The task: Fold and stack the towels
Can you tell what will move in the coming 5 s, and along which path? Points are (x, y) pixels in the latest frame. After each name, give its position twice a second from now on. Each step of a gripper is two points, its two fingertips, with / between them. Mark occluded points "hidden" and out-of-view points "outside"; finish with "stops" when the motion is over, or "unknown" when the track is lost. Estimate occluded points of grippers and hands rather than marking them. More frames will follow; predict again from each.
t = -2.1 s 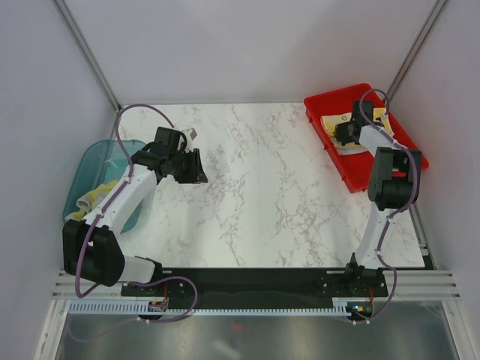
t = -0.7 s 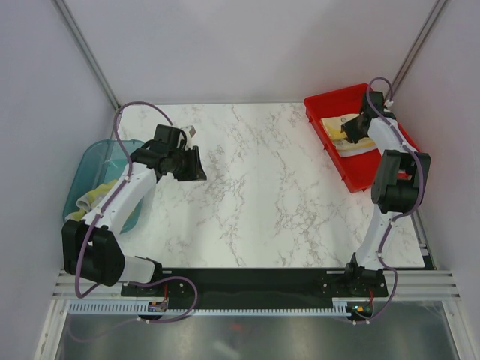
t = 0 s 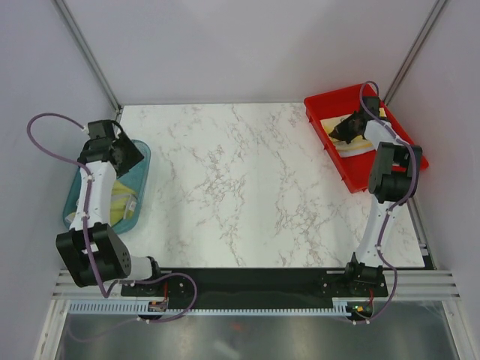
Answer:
yellow-green and grey towel: (103, 204) (103, 204) (126, 185) (206, 115) (231, 161) (246, 190) stops
robot's left gripper: (128, 169)/(141, 159) (112, 196)/(126, 180) (127, 172)/(127, 172) (229, 144)/(229, 144) (225, 185)/(238, 184) (202, 172)/(213, 168) (203, 162)/(213, 159) (205, 159)/(211, 157) (213, 158)/(213, 158) stops
robot's right gripper: (331, 135)/(331, 135) (342, 98)/(350, 110) (335, 100)/(345, 114) (328, 129)/(342, 141) (298, 165)/(314, 171) (269, 157)/(281, 159) (263, 152)/(273, 151) (262, 152)/(270, 151) (261, 154)/(268, 154) (262, 160)/(274, 161) (270, 162)/(270, 162)

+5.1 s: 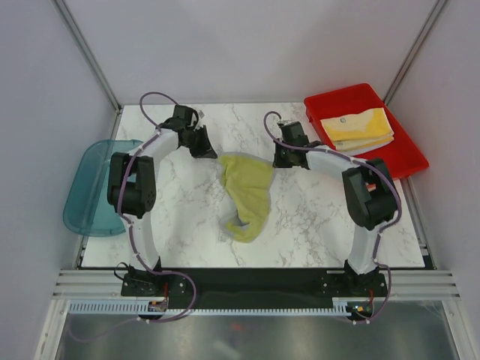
yellow-green and grey towel: (247, 192) (258, 186) (257, 194) (263, 170) (252, 160) (251, 159) (254, 167) (255, 174) (254, 175) stops
robot's left gripper: (217, 156)/(217, 156) (210, 159)/(210, 159) (202, 167)/(202, 167) (204, 107)/(204, 107) (208, 105)/(208, 105) (214, 114)/(214, 114) (219, 140)/(219, 140) (223, 162)/(223, 162) (219, 152)/(219, 152) (218, 154)/(218, 154) (221, 184)/(221, 184)
robot's right gripper: (274, 164)/(274, 164) (307, 153)/(307, 153) (311, 161)/(311, 161) (295, 95)/(295, 95) (264, 94)/(264, 94) (271, 96)/(271, 96) (285, 127)/(285, 127) (289, 152)/(289, 152) (288, 148)/(288, 148) (287, 155)/(287, 155) (287, 175)/(287, 175)

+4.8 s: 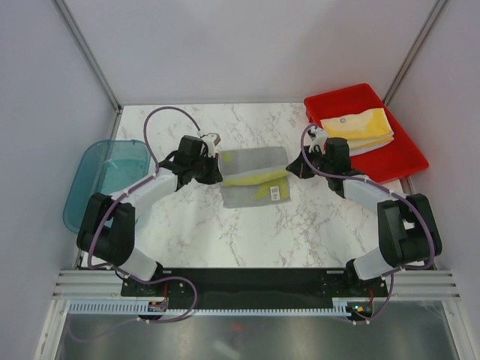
robot's left gripper: (221, 178)/(221, 178) (221, 182)/(221, 182) (220, 190)/(221, 190) (221, 188)/(226, 188) (227, 202)/(230, 202) (224, 161)/(228, 160) (227, 163)/(229, 162) (228, 159)/(230, 158) (230, 146)/(233, 144) (228, 152)/(231, 151) (223, 148)/(229, 146)
robot's right gripper: (287, 168)/(287, 168) (288, 180)/(288, 180) (287, 187)/(292, 186) (290, 185)/(295, 185) (286, 200)/(289, 201) (284, 189)/(288, 190) (281, 159)/(282, 159) (281, 157)/(282, 157) (281, 147)/(283, 147) (282, 152)/(284, 152) (280, 147)/(287, 147)

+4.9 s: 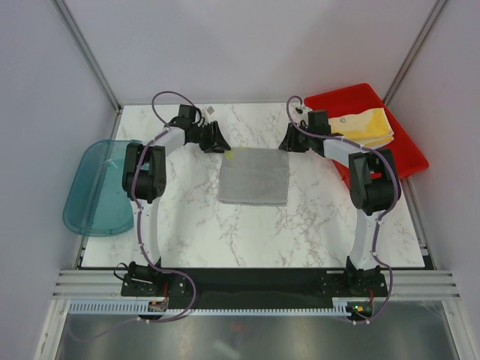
robot's left gripper: (224, 151)/(230, 149) (219, 148)/(225, 148) (219, 149)/(226, 149) (223, 148)/(229, 148) (224, 148)/(230, 148) (223, 149)/(228, 149) (228, 151)/(228, 151) (227, 147)/(227, 147) (226, 136)/(226, 136) (225, 145)/(225, 145) (223, 153)/(223, 153)

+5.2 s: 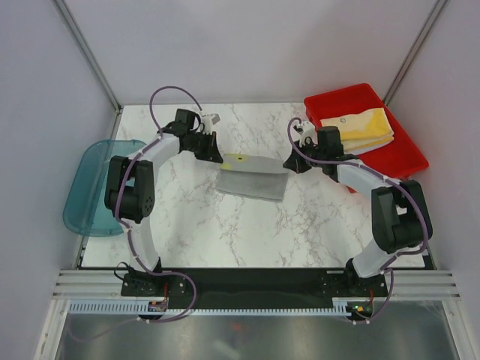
robot's left gripper: (222, 161)/(222, 161) (220, 173)/(220, 173) (220, 181)/(220, 181) (210, 174)/(215, 174) (230, 180)/(234, 180) (226, 186)/(231, 185) (230, 170)/(235, 169) (226, 171)/(231, 169) (223, 163)/(229, 161) (219, 190)/(225, 189) (216, 193)/(222, 191)
robot's right gripper: (285, 165)/(285, 165) (281, 183)/(281, 183) (283, 191)/(283, 191) (280, 194)/(285, 194) (276, 177)/(279, 178) (283, 177)/(287, 178) (278, 192)/(281, 192) (281, 194)/(286, 195) (282, 179)/(296, 184) (269, 184)/(284, 189) (267, 184)/(278, 187)

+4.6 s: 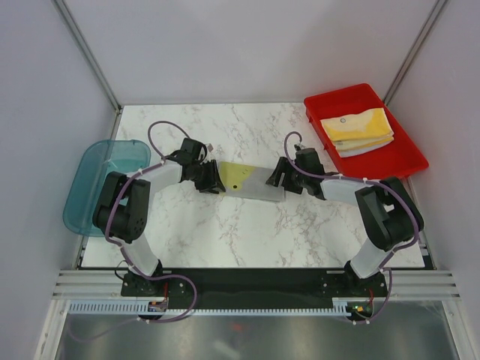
yellow-green and grey towel: (251, 182) (249, 181) (252, 178) (292, 151) (322, 133) (340, 123) (346, 121) (352, 120) (355, 120) stops
robot's left gripper: (219, 191)/(224, 190) (216, 193)/(221, 192) (213, 158)/(220, 157) (201, 170)/(209, 170) (202, 175)/(210, 175) stops
robot's right gripper: (267, 183)/(281, 187) (270, 187)/(275, 188) (274, 179)/(274, 179) (311, 144)/(311, 144) (346, 123)/(346, 123) (366, 117)/(366, 117) (371, 112)/(371, 112) (375, 116)/(375, 116) (378, 113)/(378, 113) (382, 113)/(395, 116) (359, 104)/(363, 105)

